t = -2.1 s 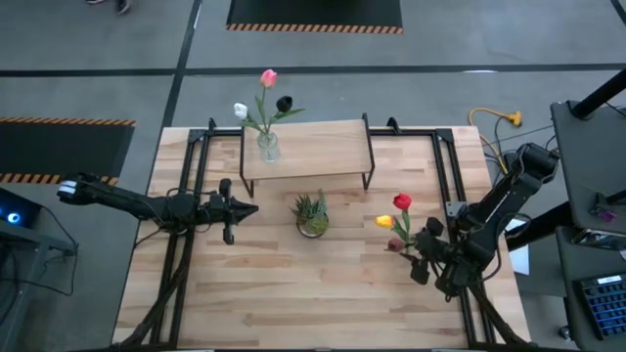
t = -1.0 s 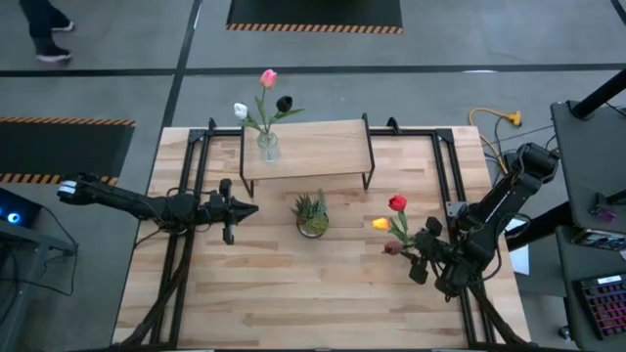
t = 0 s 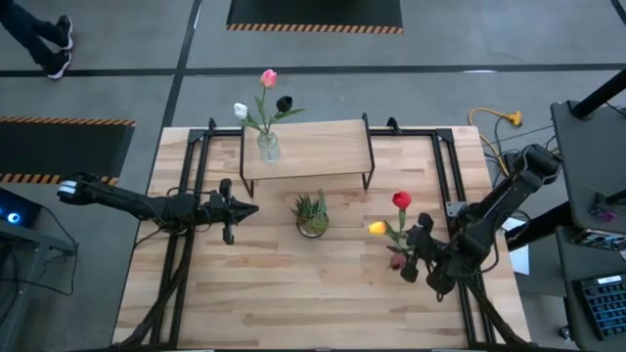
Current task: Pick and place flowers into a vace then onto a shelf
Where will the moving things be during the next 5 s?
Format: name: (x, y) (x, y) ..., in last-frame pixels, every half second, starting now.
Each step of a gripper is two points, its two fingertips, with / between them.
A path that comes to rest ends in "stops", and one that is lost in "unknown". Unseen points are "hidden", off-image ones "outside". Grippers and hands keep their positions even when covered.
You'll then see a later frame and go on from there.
small clear glass vase: (404, 249) (382, 235) (368, 168) (356, 159) (343, 151) (333, 144) stops
red tulip: (402, 213) (370, 224) (356, 159) (339, 139) (323, 120) (309, 104) stops
yellow tulip: (388, 233) (367, 246) (357, 174) (341, 156) (324, 137) (311, 122) stops
maroon tulip: (399, 256) (390, 260) (374, 182) (357, 162) (340, 143) (326, 127) stops
robot's right gripper: (389, 245)/(392, 235) (366, 232)/(369, 220) (347, 171)/(350, 160) (326, 145)/(328, 135) (325, 139)/(328, 130) (323, 142)/(327, 132) (328, 144)/(333, 131) (356, 177)/(357, 161) (375, 203)/(377, 187) (388, 203)/(390, 187) (390, 206)/(392, 191)

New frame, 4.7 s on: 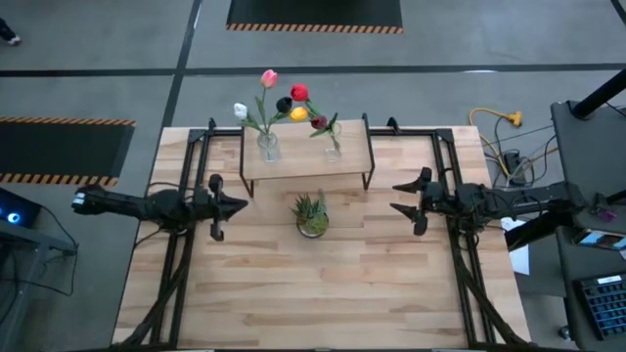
robot's right gripper: (390, 203)/(392, 188) (394, 212)/(393, 196) (396, 212)/(397, 198) (397, 206)/(397, 205) stops

